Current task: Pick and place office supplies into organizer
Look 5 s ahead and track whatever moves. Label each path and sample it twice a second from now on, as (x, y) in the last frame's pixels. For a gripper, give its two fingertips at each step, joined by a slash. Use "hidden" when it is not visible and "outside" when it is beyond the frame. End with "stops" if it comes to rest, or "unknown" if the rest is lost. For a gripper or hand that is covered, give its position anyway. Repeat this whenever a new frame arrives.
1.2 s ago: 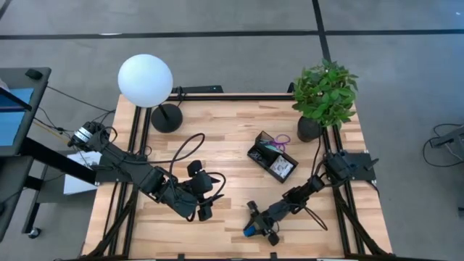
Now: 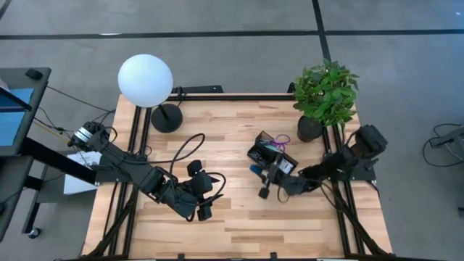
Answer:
small blue office item: (256, 170) (256, 164) (256, 157) (256, 154) hidden hidden hidden hidden hidden hidden hidden
robot's left gripper: (220, 181)/(223, 194) (220, 181)/(224, 194) (220, 181)/(224, 194) (220, 181)/(224, 194) (220, 179)/(223, 192) (209, 176)/(213, 188) (190, 168)/(192, 181) (179, 168)/(176, 180) (174, 172)/(169, 184) (174, 163)/(171, 175) (175, 177)/(171, 189)
robot's right gripper: (251, 170)/(252, 167) (256, 149)/(258, 147) (251, 151)/(256, 147) (247, 153)/(254, 147) (253, 176)/(258, 169) (273, 186)/(278, 177) (296, 191)/(297, 180) (295, 172)/(294, 162) (303, 164)/(302, 156) (301, 156)/(301, 148) (296, 159)/(297, 151)

